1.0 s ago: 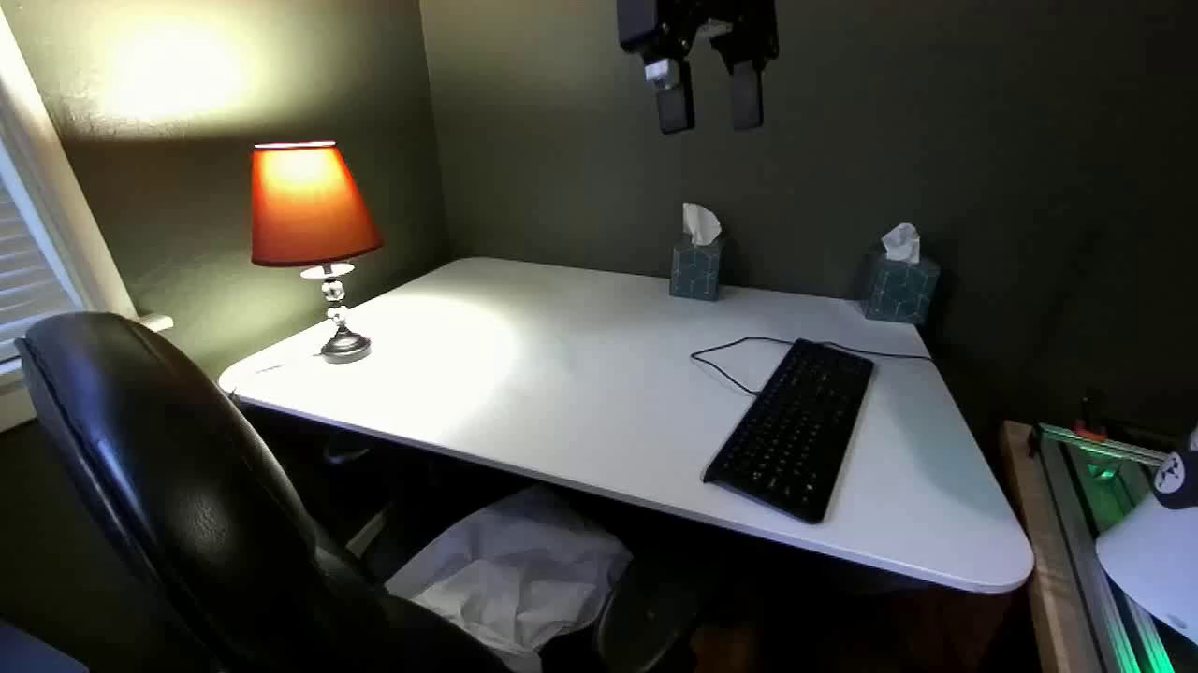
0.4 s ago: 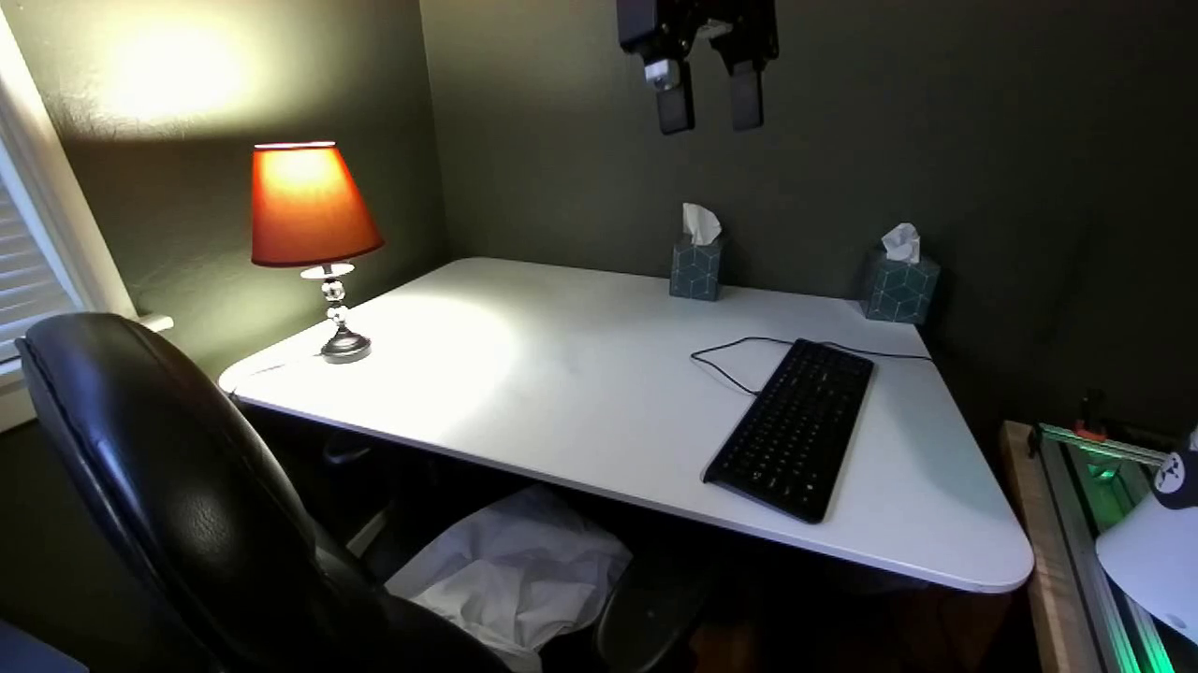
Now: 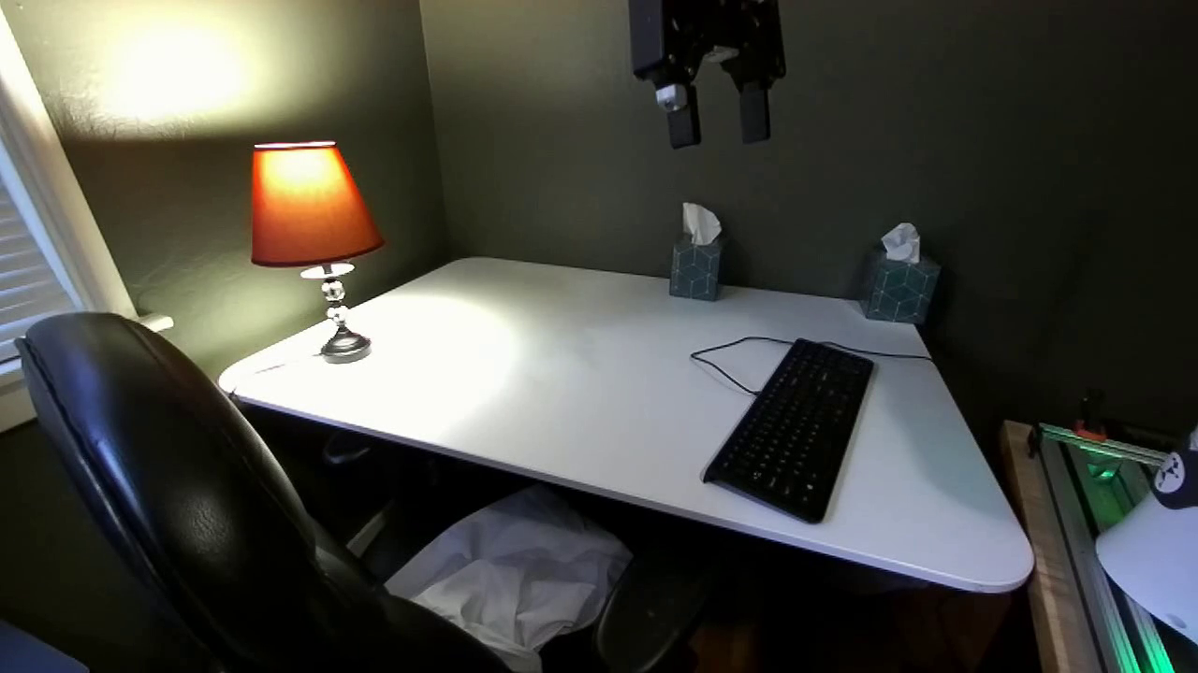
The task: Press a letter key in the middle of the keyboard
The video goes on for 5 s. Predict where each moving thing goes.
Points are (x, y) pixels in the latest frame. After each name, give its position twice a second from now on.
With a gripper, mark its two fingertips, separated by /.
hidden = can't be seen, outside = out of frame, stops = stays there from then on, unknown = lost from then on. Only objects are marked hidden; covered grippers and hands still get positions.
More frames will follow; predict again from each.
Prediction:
gripper: (756, 142)/(693, 149) (791, 191)/(744, 211) (808, 229)/(777, 258) (808, 228)/(777, 258) (796, 257)/(774, 284) (785, 299)/(768, 326) (783, 306)/(766, 333) (794, 325)/(776, 352) (808, 356)/(801, 371) (802, 376)/(802, 376) (796, 382)/(796, 382)

